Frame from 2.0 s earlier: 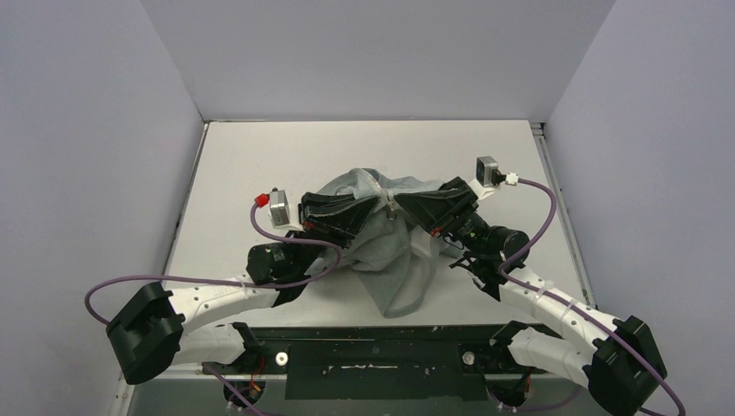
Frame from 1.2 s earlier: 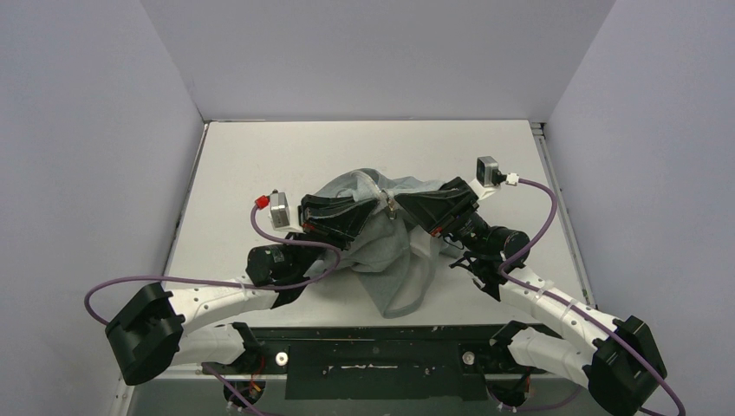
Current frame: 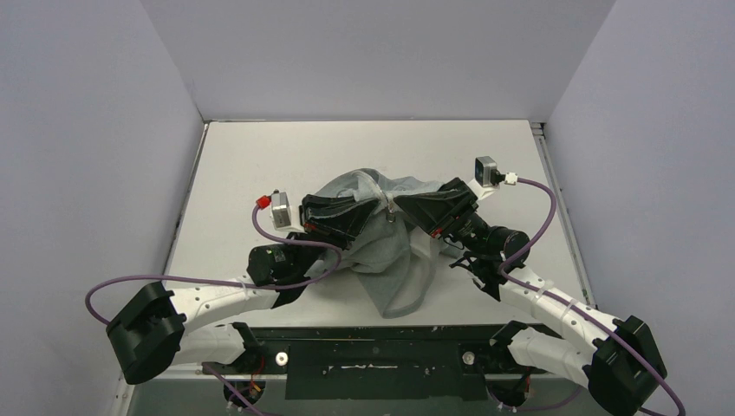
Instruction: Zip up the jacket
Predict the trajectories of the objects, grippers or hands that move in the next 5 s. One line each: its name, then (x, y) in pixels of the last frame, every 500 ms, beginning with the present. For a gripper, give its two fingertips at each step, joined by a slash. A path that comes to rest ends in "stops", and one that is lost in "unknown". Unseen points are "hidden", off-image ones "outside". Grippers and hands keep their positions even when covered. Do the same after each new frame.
grey zip jacket: (381, 232) (381, 232) (381, 233) (380, 233) (379, 239) (378, 247) stops
robot's left gripper: (376, 197)/(376, 197) (379, 198)/(379, 198) (380, 200)/(380, 201) (384, 203)/(384, 203) (387, 221)/(387, 221) (384, 250)/(385, 250) (382, 266)/(382, 266) (379, 272)/(380, 272) stops
robot's right gripper: (401, 207)/(401, 206) (402, 205)/(402, 205) (403, 203)/(403, 203) (401, 201)/(401, 201) (390, 208)/(390, 208) (388, 236)/(388, 236) (390, 253)/(391, 253) (397, 254)/(402, 251) (399, 246)/(411, 231) (394, 276)/(393, 257) (392, 297)/(391, 282)

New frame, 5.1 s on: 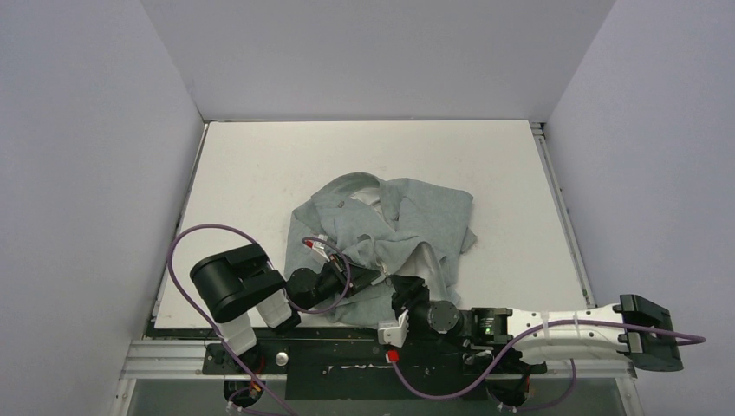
robot's right gripper: (391, 295)/(391, 282) (394, 291)/(394, 278) (390, 292)/(390, 278) (385, 291)/(384, 281) (382, 283)/(382, 282) (380, 275)/(380, 274) (378, 271)/(378, 270) (382, 261)/(382, 261) (379, 257)/(379, 257) (374, 248)/(374, 248) (371, 232)/(371, 232)

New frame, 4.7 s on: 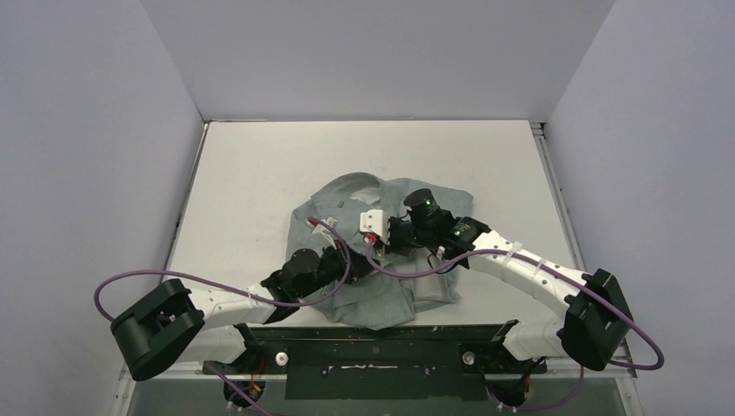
grey zip jacket: (378, 249) (378, 249) (378, 249) (379, 249) (381, 250) (381, 251) (381, 251) (381, 251) (392, 230) (411, 208) (412, 219)
robot's left gripper: (379, 263)/(379, 263) (379, 263)/(379, 263) (374, 269)/(374, 269) (364, 276)/(364, 276) (359, 302)/(359, 302) (351, 301)/(351, 301) (348, 301)/(348, 301) (345, 299)/(346, 299) (337, 272)/(337, 272) (321, 207)/(322, 207) (310, 220)/(310, 221)
robot's right gripper: (373, 244)/(373, 244) (371, 227)/(371, 227) (365, 223)/(365, 223) (357, 225)/(357, 223) (394, 164)/(414, 150) (378, 192)/(395, 177) (352, 176)/(363, 157) (347, 186)/(349, 182) (379, 152)/(380, 152) (473, 134)/(473, 134) (499, 178)/(502, 180)

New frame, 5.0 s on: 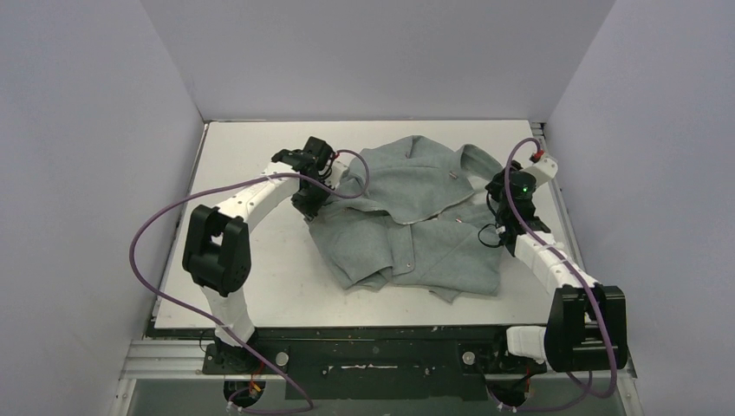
robot's left gripper: (312, 219)/(312, 219) (304, 213)/(322, 223) (295, 237)/(320, 231) (300, 235)/(316, 230) (312, 225)/(323, 221) (315, 231)/(327, 226) (311, 226)/(327, 222) (324, 228)/(330, 226) (327, 223)/(327, 223) (316, 224)/(316, 224) (315, 238)/(315, 238)
robot's right gripper: (498, 176)/(506, 181) (504, 154)/(523, 164) (490, 163)/(508, 169) (483, 166)/(500, 171) (481, 165)/(499, 170) (480, 166)/(497, 171) (479, 166)/(496, 170) (478, 167)/(495, 171) (478, 172)/(492, 175) (458, 186)/(473, 191) (455, 184)/(471, 188)

